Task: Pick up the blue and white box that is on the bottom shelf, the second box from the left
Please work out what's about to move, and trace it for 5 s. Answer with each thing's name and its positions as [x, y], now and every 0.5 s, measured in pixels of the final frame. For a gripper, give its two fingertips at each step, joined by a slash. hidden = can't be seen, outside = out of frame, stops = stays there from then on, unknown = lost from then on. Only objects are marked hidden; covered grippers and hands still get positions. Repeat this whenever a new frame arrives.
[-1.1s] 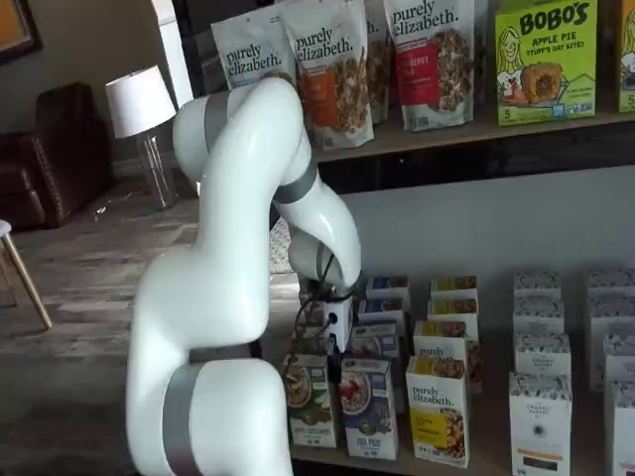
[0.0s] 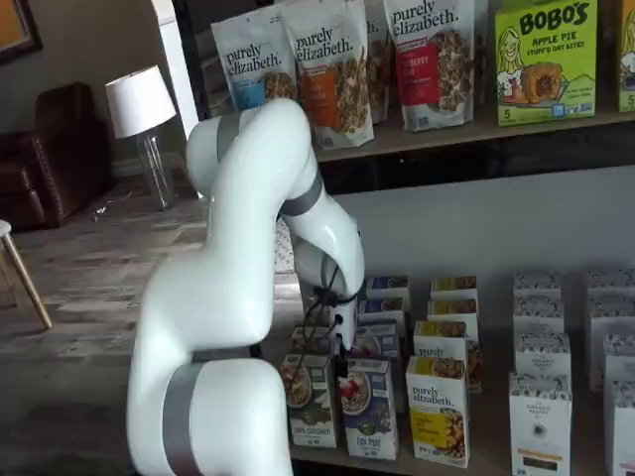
gripper: [341, 372]/[348, 341] [348, 375]/[354, 344] [353, 375]/[359, 344] [360, 380]/[365, 350] [363, 386]/[368, 357] [362, 390]/[368, 363] [362, 389]/[367, 365] [363, 387]/[368, 367] [363, 385]/[367, 369] [362, 386]/[365, 371] [354, 391]/[357, 376]

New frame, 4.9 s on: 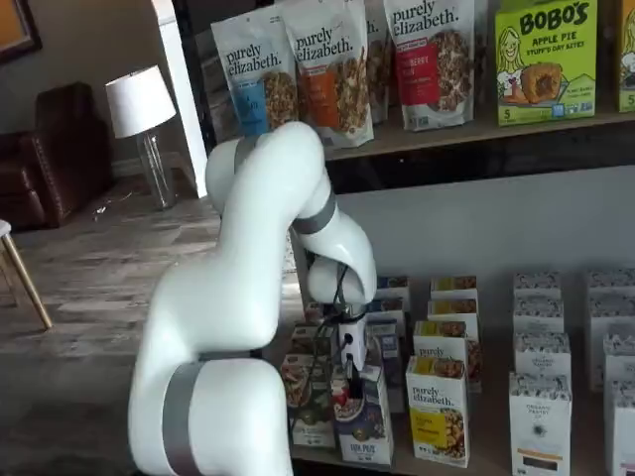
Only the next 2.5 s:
blue and white box: [362, 414] [350, 419] [339, 424] [322, 419] [304, 405] [293, 394]
gripper: [356, 390]/[360, 375] [346, 396]/[350, 380] [334, 400]/[339, 383] [314, 395]/[320, 378] [292, 379]/[299, 360] [275, 362]/[283, 343]

